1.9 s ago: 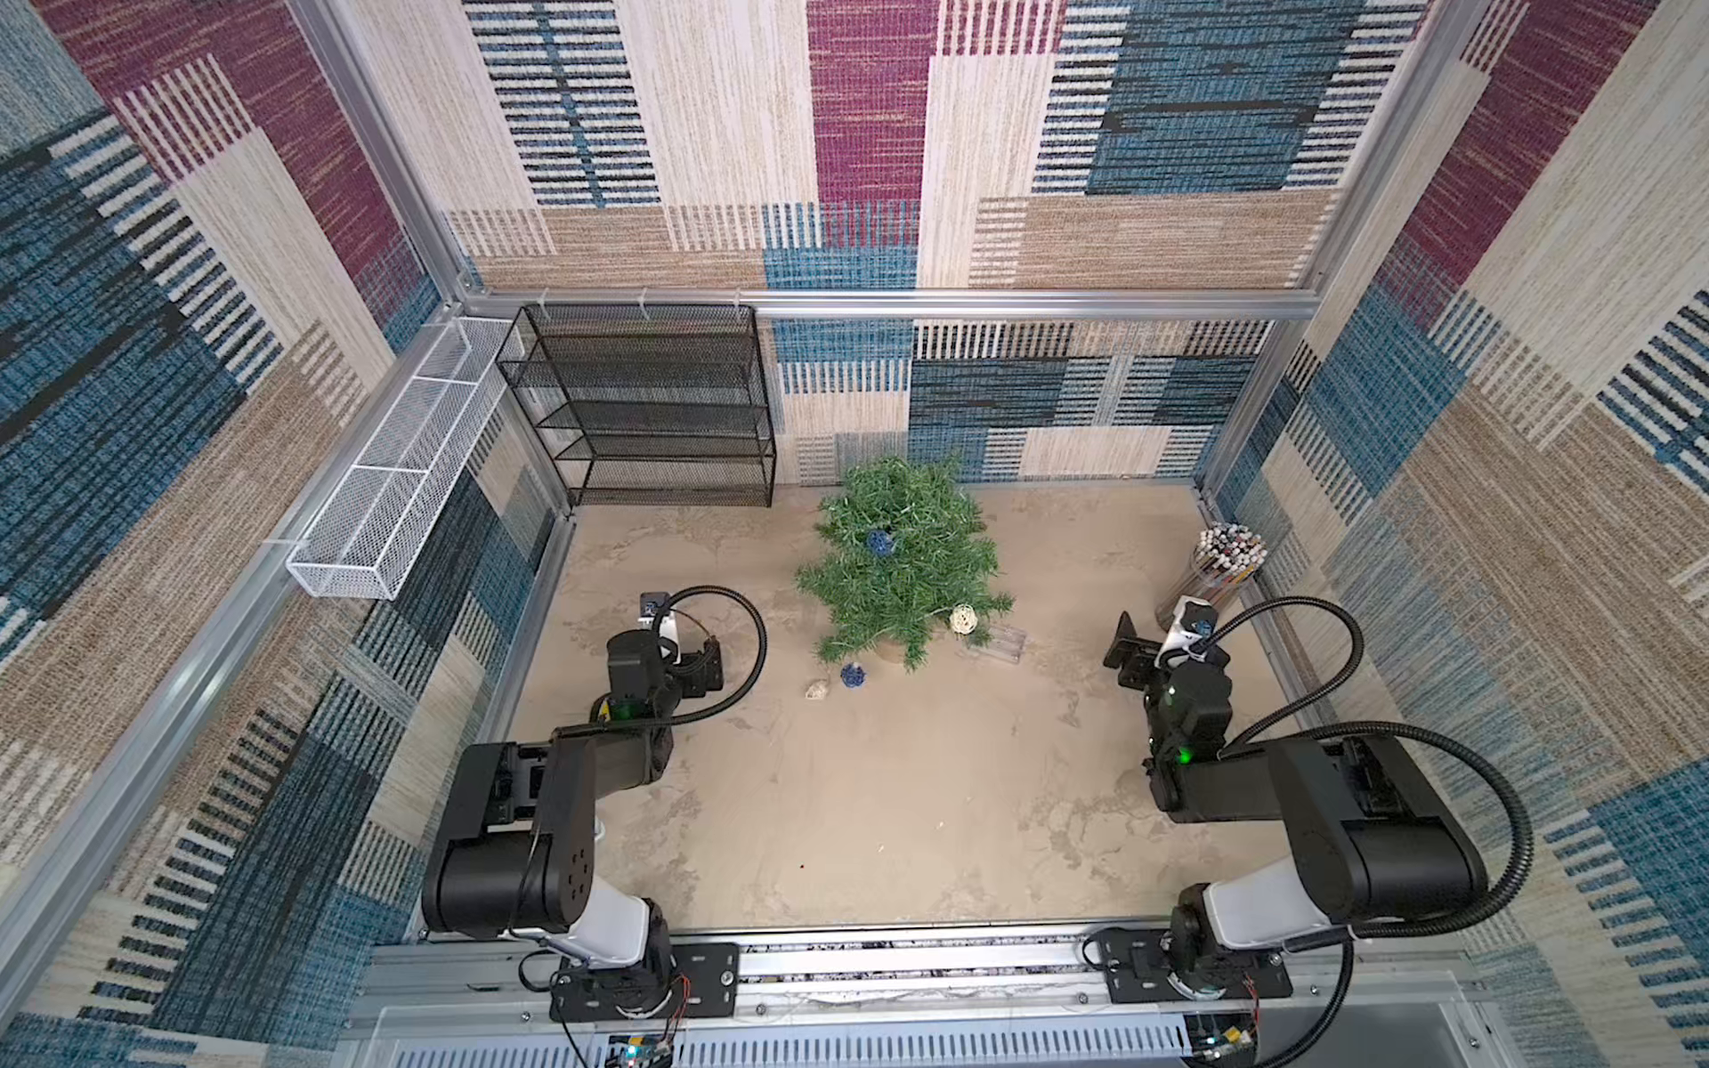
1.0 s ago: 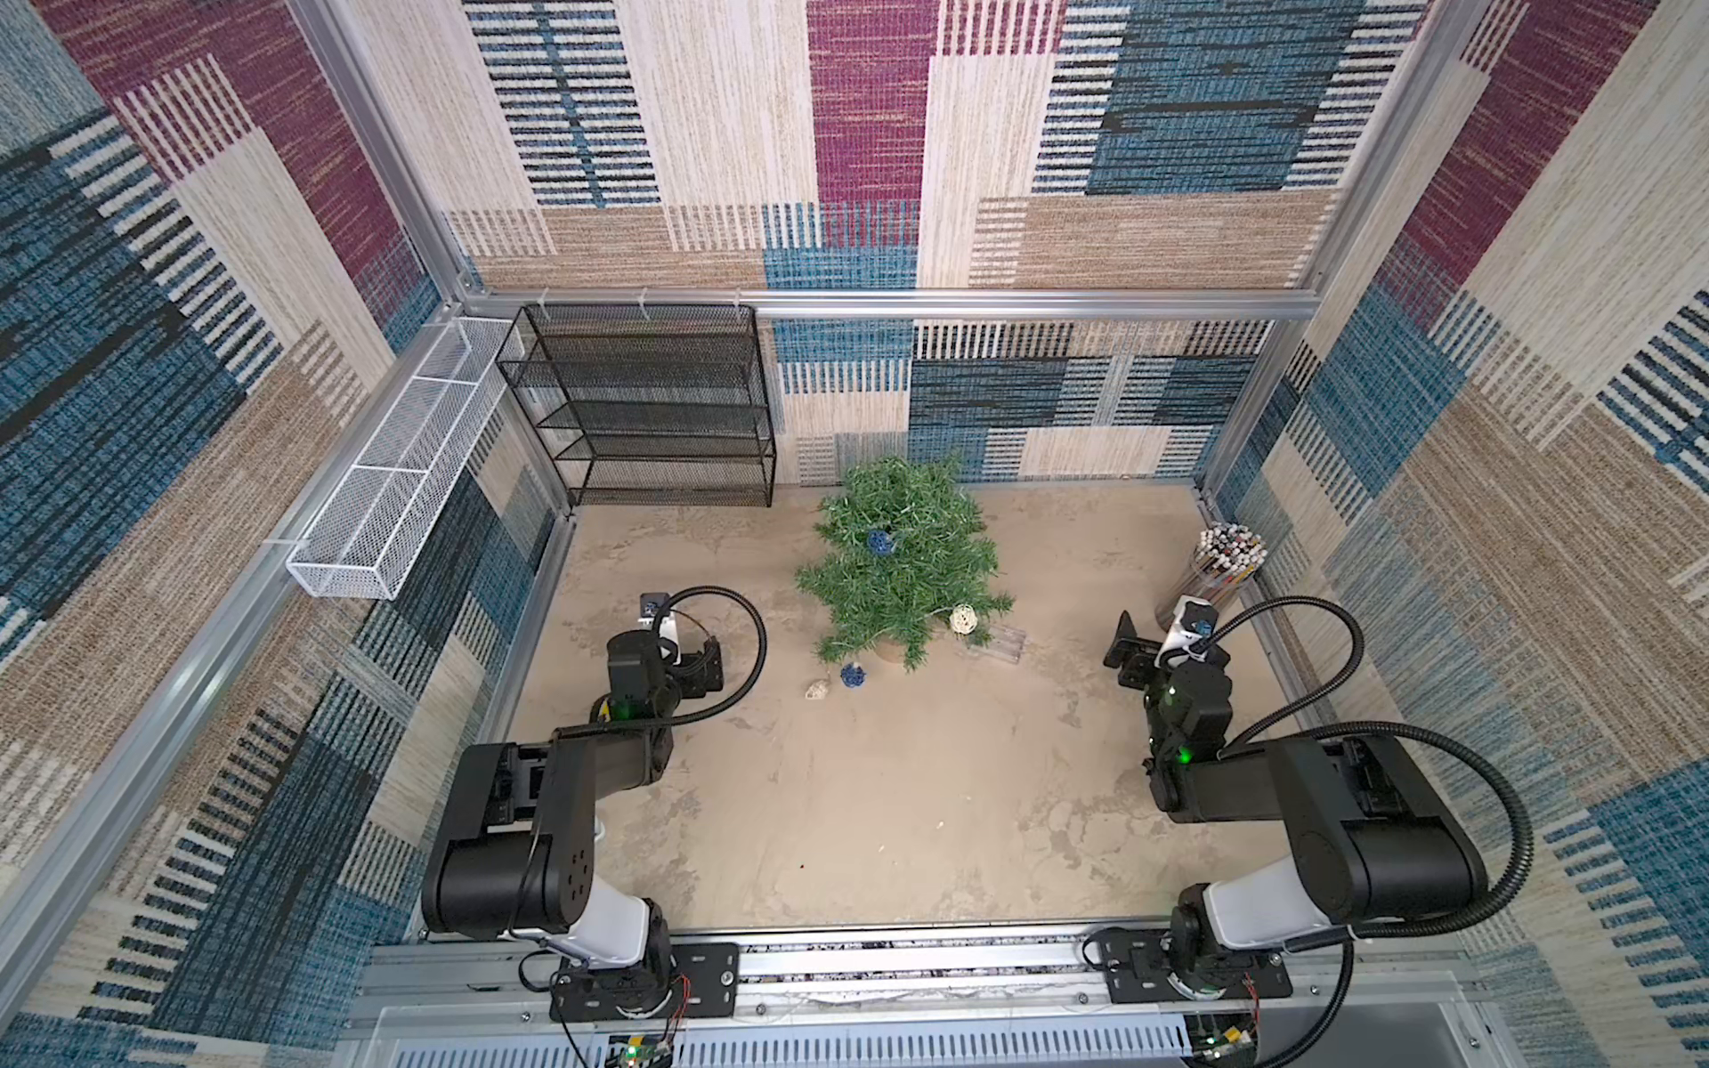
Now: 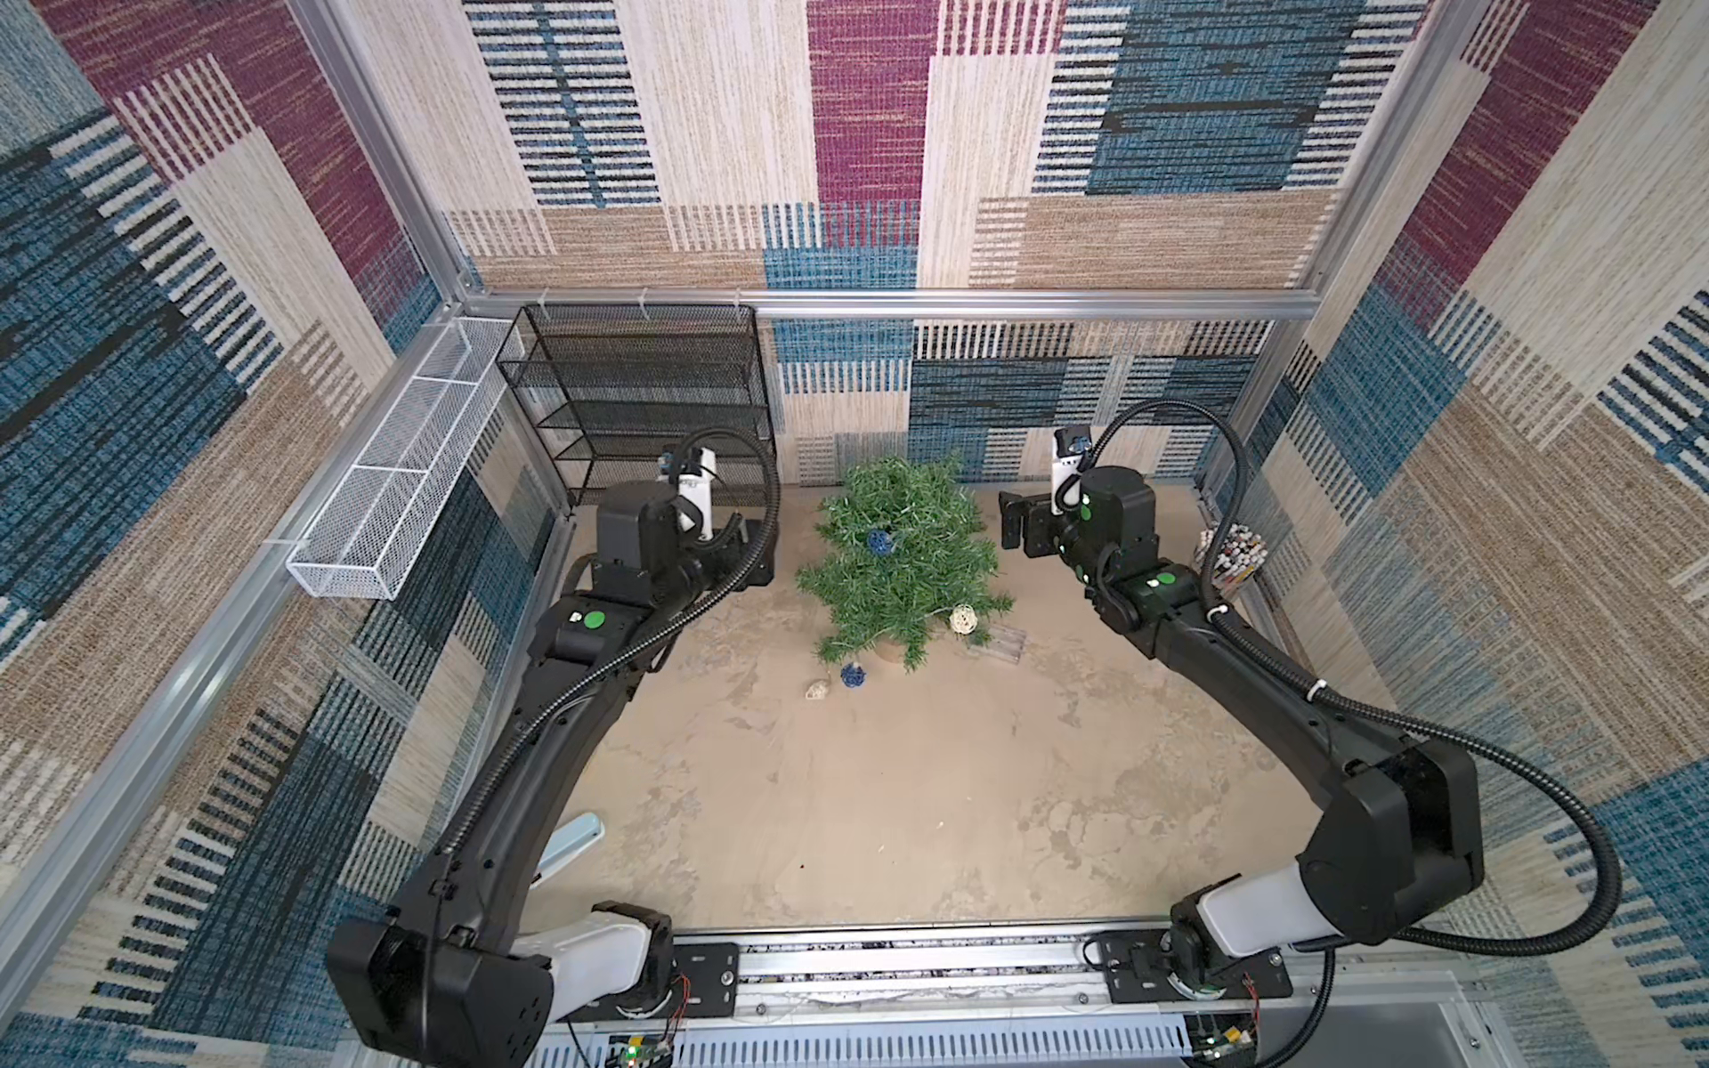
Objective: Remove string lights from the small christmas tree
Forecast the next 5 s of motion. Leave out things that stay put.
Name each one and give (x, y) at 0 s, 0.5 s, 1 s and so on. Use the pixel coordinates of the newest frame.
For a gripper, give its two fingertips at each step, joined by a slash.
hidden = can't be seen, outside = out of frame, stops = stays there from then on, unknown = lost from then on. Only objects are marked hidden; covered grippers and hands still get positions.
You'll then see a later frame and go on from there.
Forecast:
left gripper: (772, 539)/(761, 521) (837, 571)/(823, 549) (880, 589)/(862, 566) (890, 585)/(869, 564) (900, 582)/(876, 563) (899, 590)/(877, 569) (908, 588)/(887, 567) stops
right gripper: (1004, 545)/(1001, 494) (1004, 563)/(986, 514) (1003, 577)/(978, 528) (1001, 583)/(979, 534) (999, 590)/(980, 539) (999, 594)/(980, 541) (999, 598)/(982, 544) (993, 606)/(978, 554) (987, 615)/(973, 566) stops

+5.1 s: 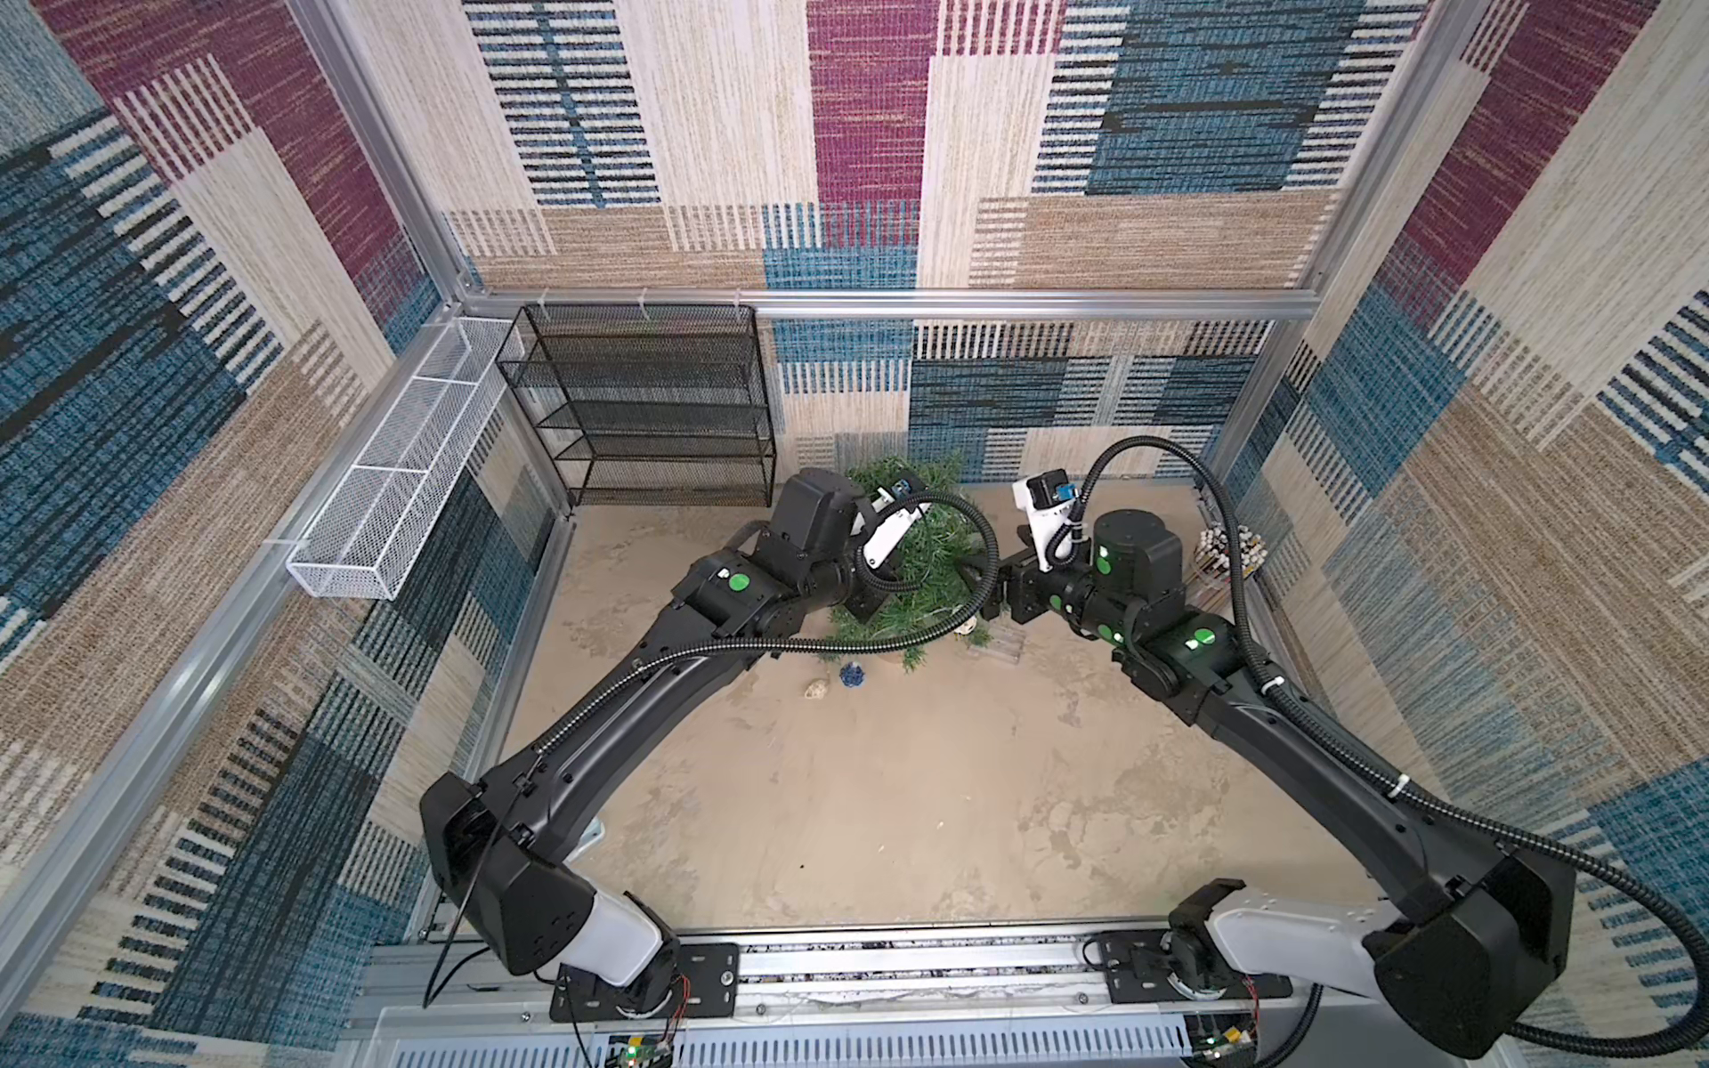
small green christmas tree: (903, 558) (900, 562) (896, 582) (892, 605) (888, 628) (890, 630) (891, 627) (887, 627) (884, 627) stops
string lights with blue and white balls: (900, 622) (898, 624) (895, 641) (892, 662) (890, 682) (891, 683) (889, 678) (881, 670) (873, 662) stops
left gripper: (911, 582)/(889, 561) (906, 582)/(889, 565) (900, 583)/(884, 567) (894, 584)/(878, 568) (888, 585)/(872, 569) (882, 627)/(869, 610) (879, 656)/(868, 638) (879, 647)/(868, 630) (879, 638)/(868, 622) (868, 627)/(857, 611) (849, 619)/(838, 603)

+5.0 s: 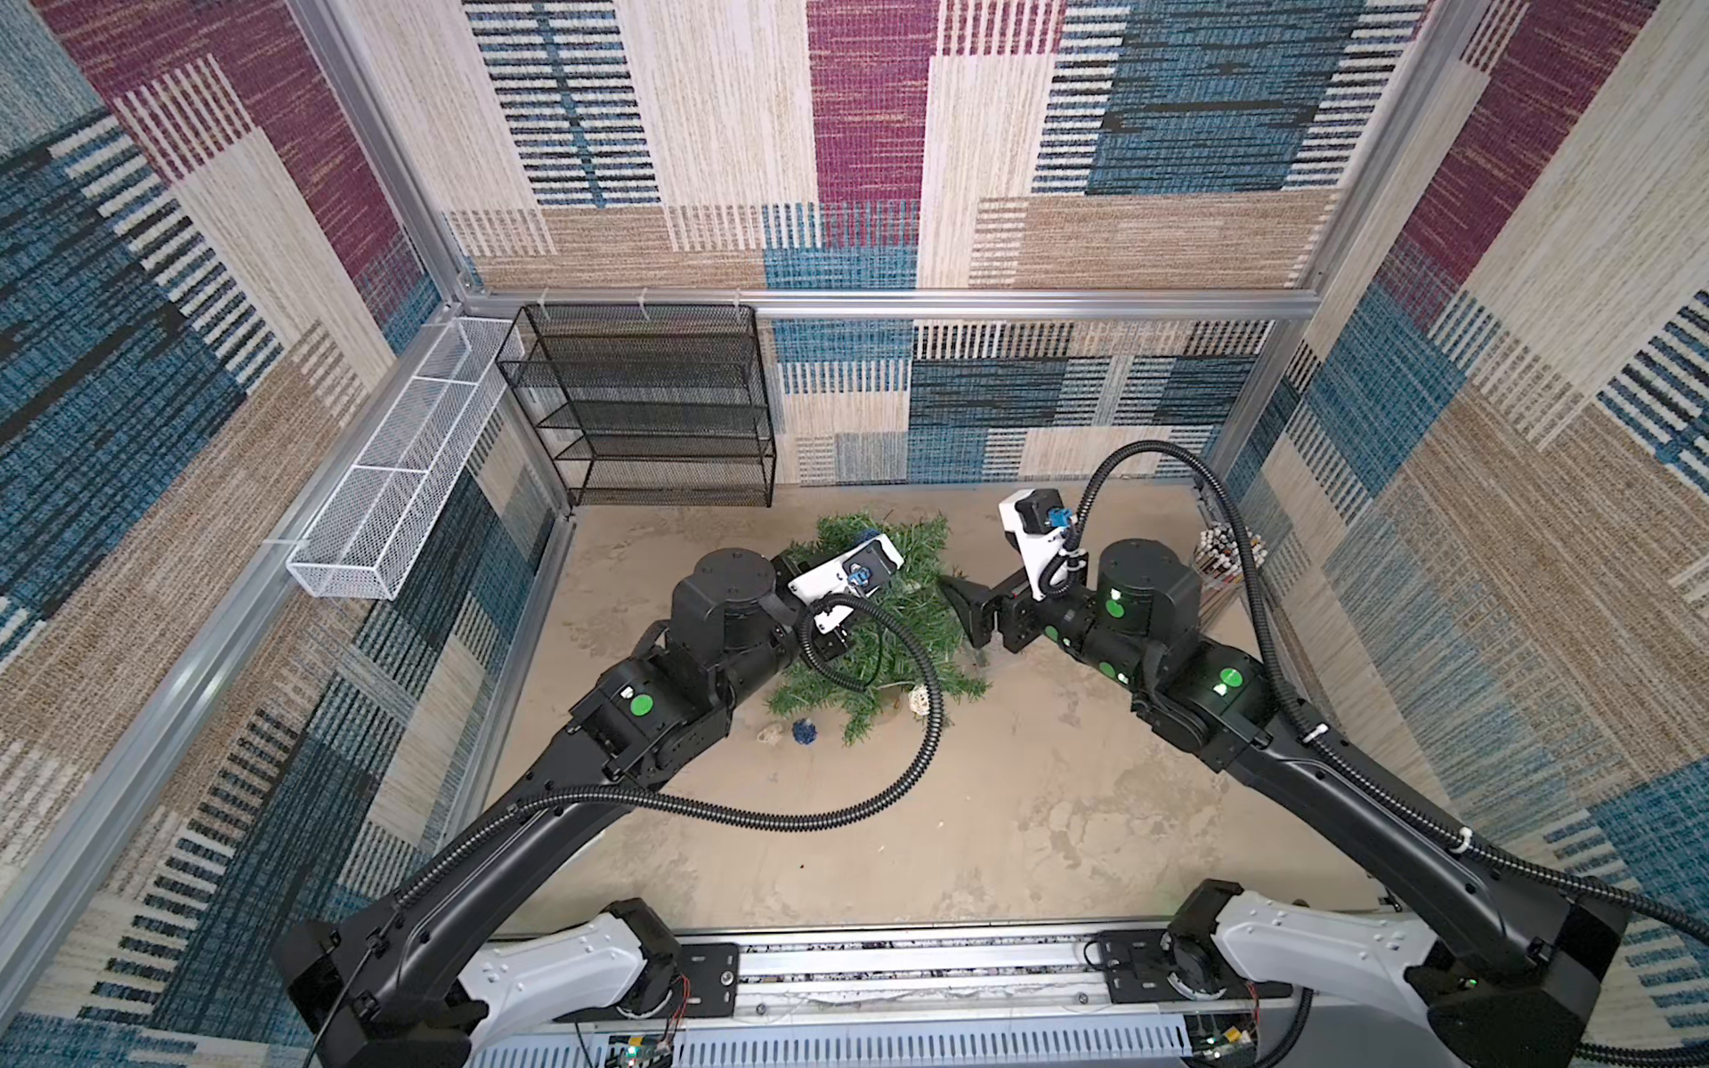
string lights with blue and white balls: (863, 659) (866, 661) (869, 662) (874, 662) (878, 662) (879, 662) (876, 662) (868, 659) (908, 667) stops
left gripper: (849, 619)/(838, 603) (850, 622)/(840, 606) (851, 624)/(841, 608) (855, 626)/(844, 610) (857, 627)/(846, 611) (855, 629)/(845, 613) (844, 638)/(830, 619) (830, 625)/(804, 595) (820, 619)/(777, 569) (828, 628)/(785, 573) (833, 631)/(791, 575)
right gripper: (975, 643)/(937, 579) (944, 604)/(931, 540) (910, 562)/(928, 502) (889, 551)/(911, 497) (878, 550)/(885, 518) (874, 545)/(877, 531) (871, 547)/(873, 537) (908, 553)/(911, 542) (959, 507)/(961, 499) (933, 530)/(936, 522) (957, 571)/(960, 563)

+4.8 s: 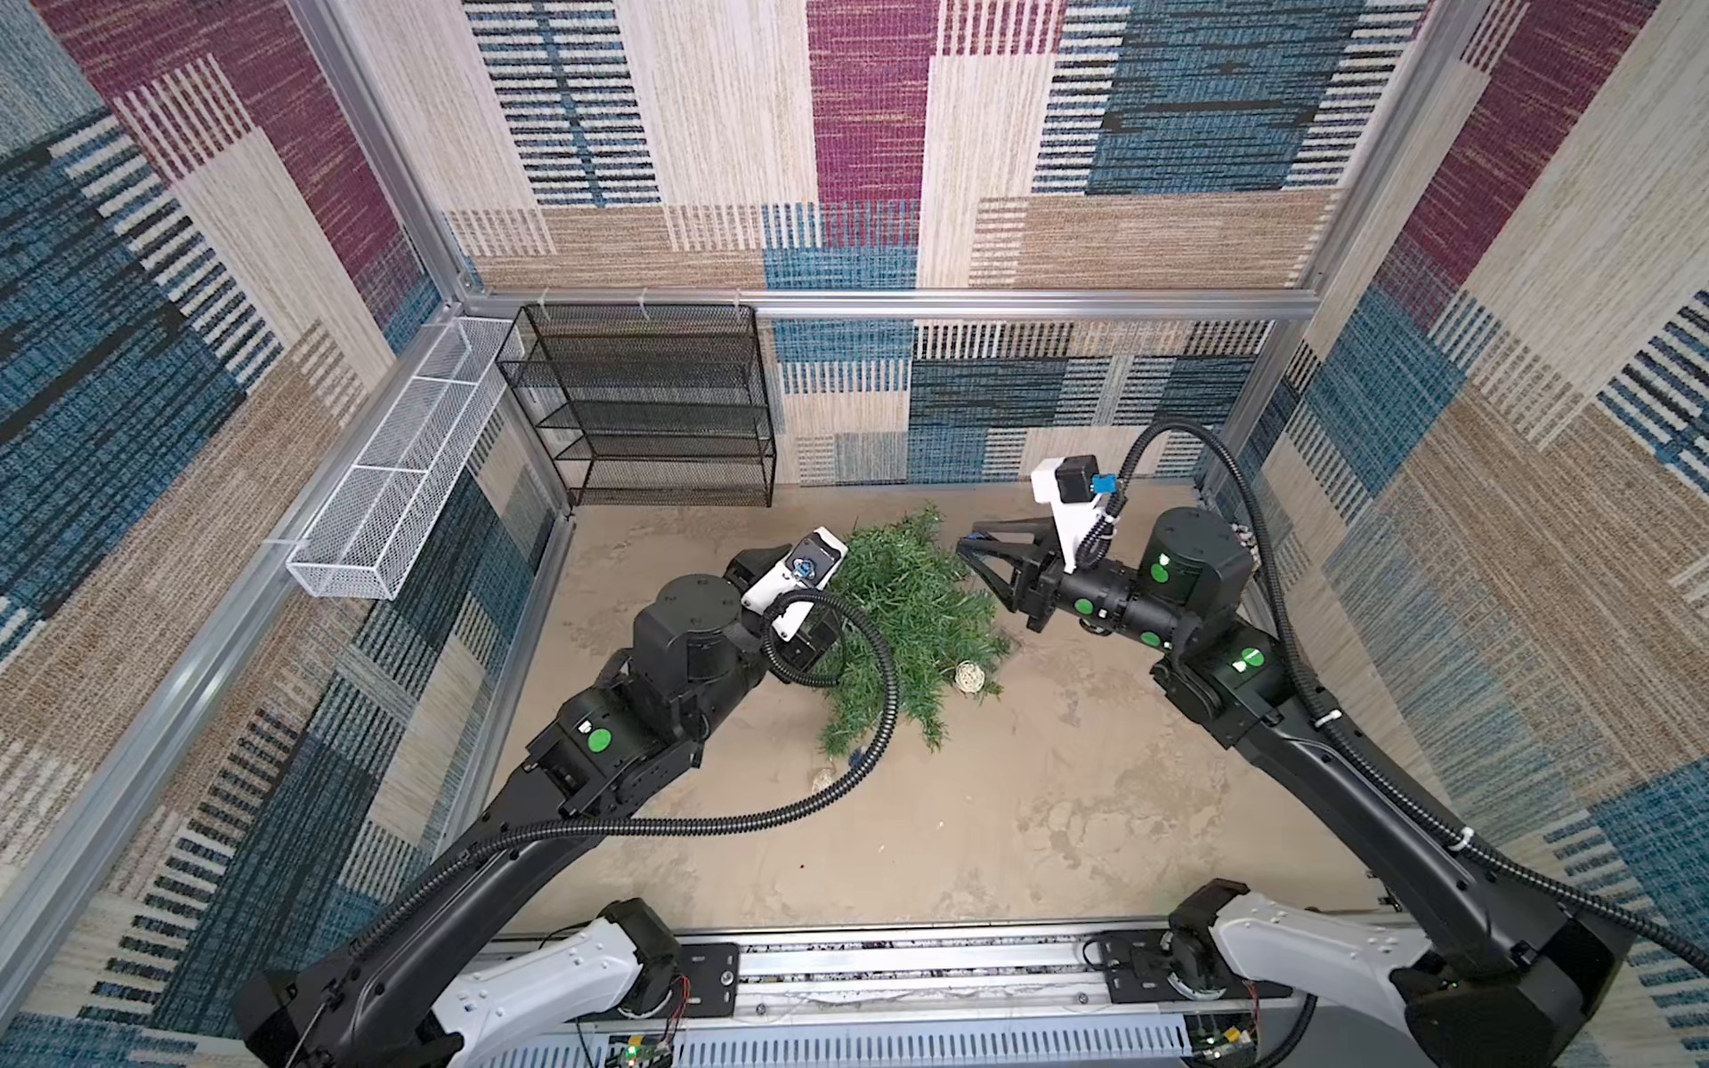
string lights with blue and white balls: (911, 673) (908, 688) (907, 688) (905, 686) (925, 676) (943, 663) (959, 646) (964, 609) (956, 587) (944, 577) (943, 577)
left gripper: (830, 630)/(788, 574) (838, 633)/(795, 577) (840, 639)/(798, 582) (841, 646)/(801, 587) (848, 646)/(808, 587) (853, 643)/(813, 584) (854, 635)/(815, 577) (879, 587)/(833, 526) (951, 547)/(913, 486) (1011, 517)/(978, 463) (1035, 496)/(1011, 455)
right gripper: (956, 547)/(959, 539) (958, 607)/(961, 599) (964, 619)/(966, 610) (969, 627)/(972, 617) (1049, 584)/(1052, 575) (1107, 535)/(1109, 527) (1129, 478)/(1132, 470) (1129, 376)/(1135, 366) (1092, 326)/(1100, 315) (1055, 306)/(1063, 295) (1052, 307)/(1062, 294)

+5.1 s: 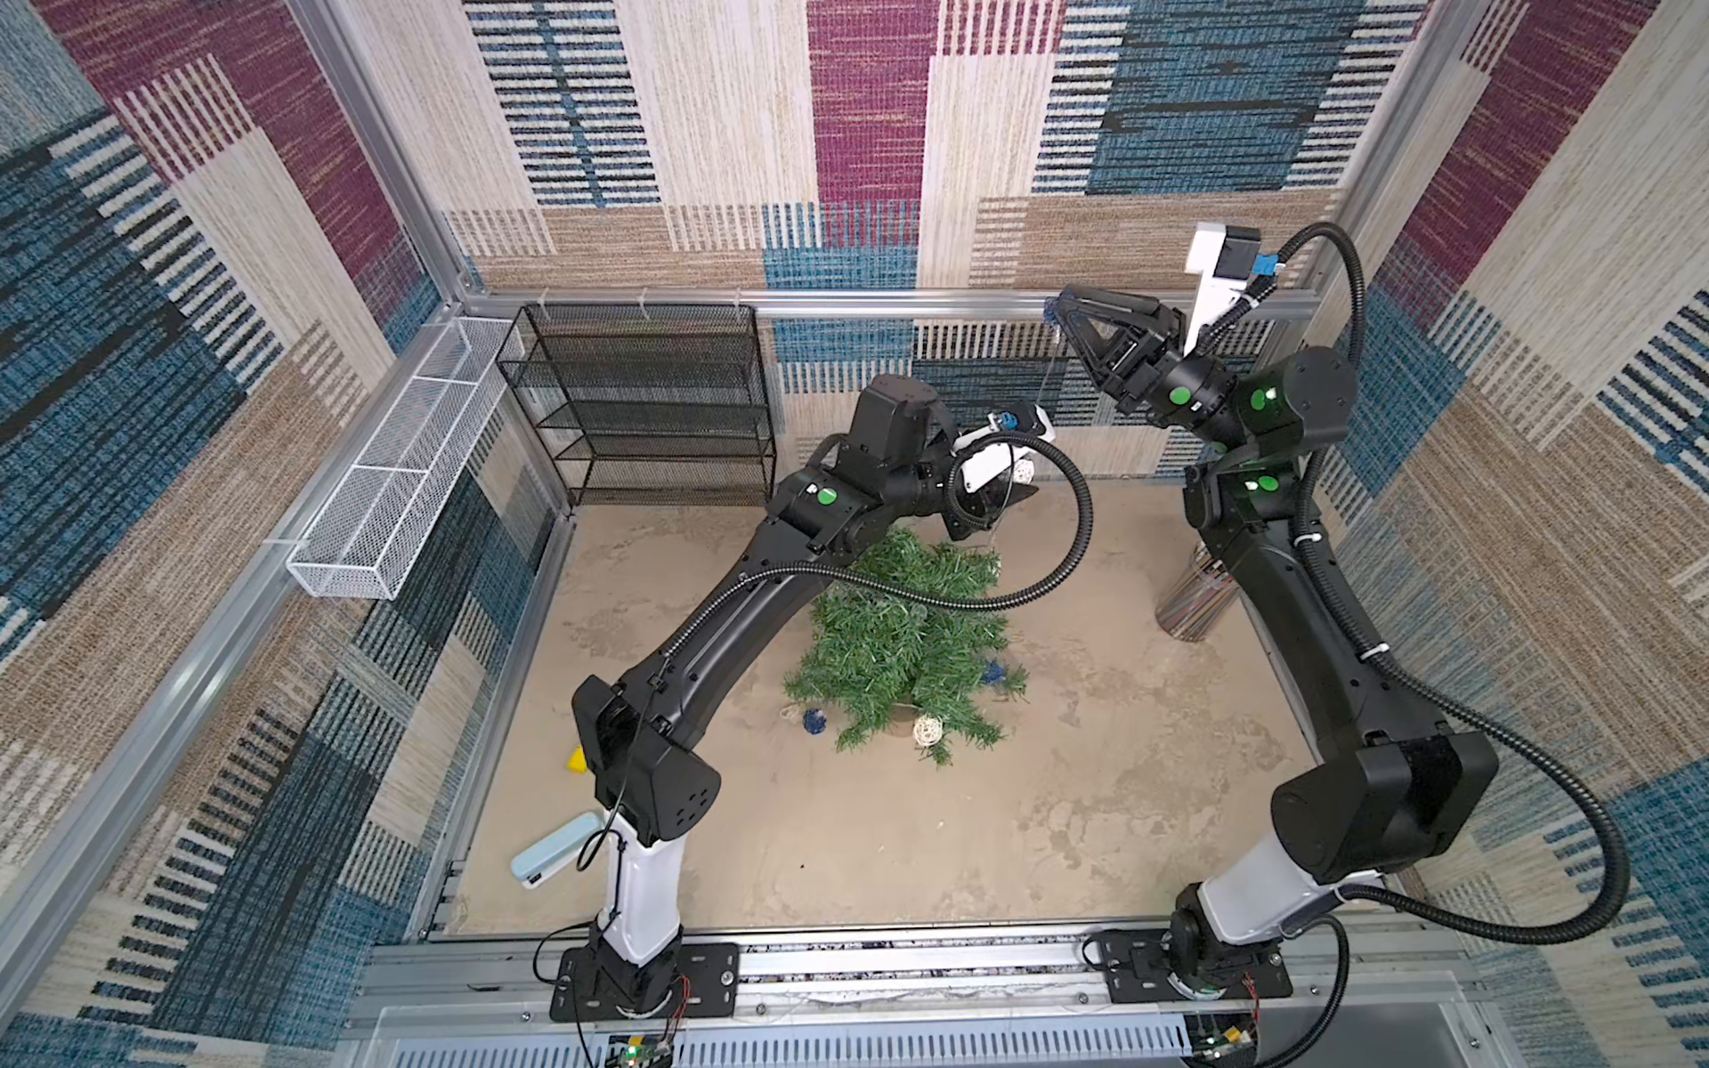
string lights with blue and white balls: (943, 577) (953, 606) (921, 587) (895, 577) (867, 575) (839, 605) (794, 647) (808, 717) (815, 732) stops
left gripper: (1039, 491)/(1017, 454) (1020, 457)/(1012, 446) (983, 403)/(975, 392) (903, 381)/(896, 372) (825, 373)/(819, 365) (756, 425)/(751, 417) (655, 488)/(648, 476) (609, 470)/(592, 450) (698, 579)/(683, 564) (787, 680)/(773, 665) (827, 729)/(815, 713)
right gripper: (1052, 307)/(1063, 294) (1081, 344)/(1103, 312) (1087, 411)/(1111, 382) (1071, 471)/(1103, 444) (1052, 526)/(1092, 500) (1023, 568)/(1062, 530) (974, 627)/(1005, 568) (803, 673)/(839, 654) (792, 664)/(827, 664) (846, 676)/(879, 676) (872, 688)/(904, 686)

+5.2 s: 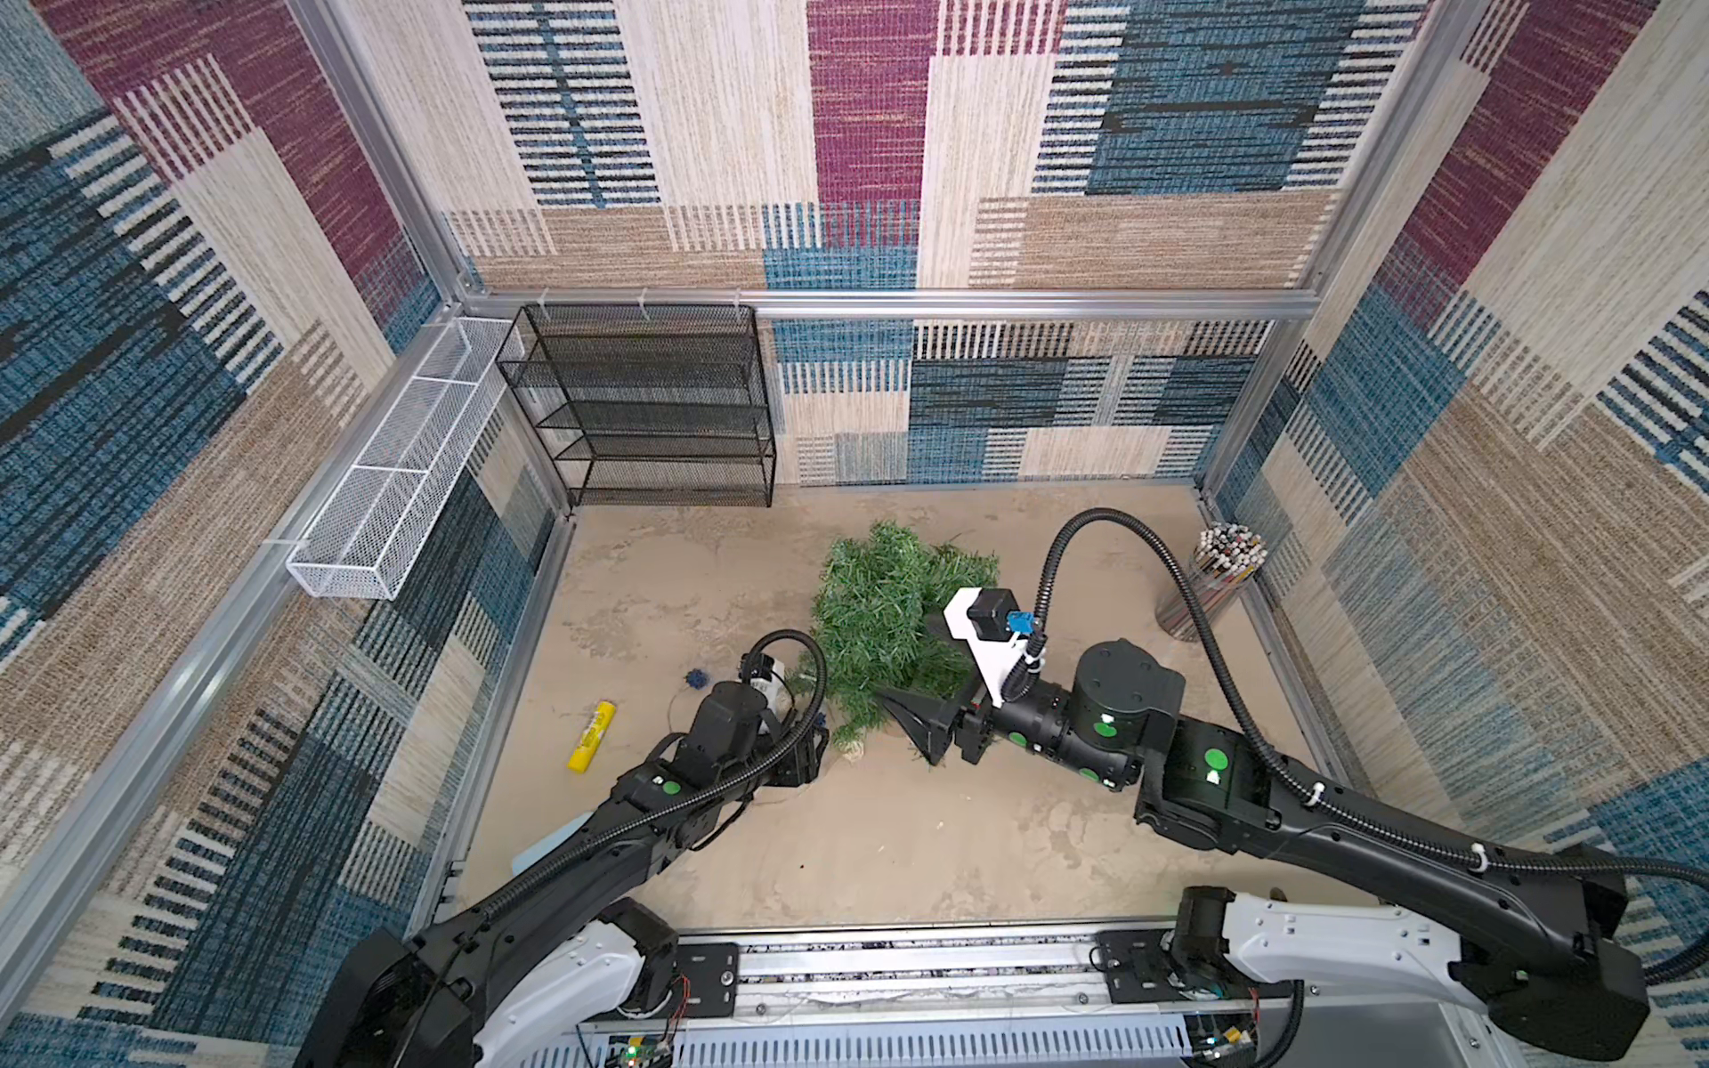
string lights with blue and white balls: (815, 732) (815, 732) (815, 732) (815, 732) (815, 732) (815, 732) (814, 731) (812, 729) (800, 726) (792, 706) (788, 686)
left gripper: (828, 737)/(817, 721) (795, 748)/(779, 734) (790, 788)/(772, 774) (793, 792)/(771, 781) (802, 776)/(781, 765) (804, 769)/(790, 760) (805, 751)/(797, 745) (812, 702)/(804, 694) (775, 638)/(770, 630) (774, 589)/(769, 581) (780, 558)/(774, 550)
right gripper: (871, 689)/(903, 689) (890, 708)/(922, 705) (894, 708)/(927, 705) (890, 708)/(922, 705) (893, 708)/(925, 705) (890, 708)/(922, 705) (893, 707)/(925, 705) stops

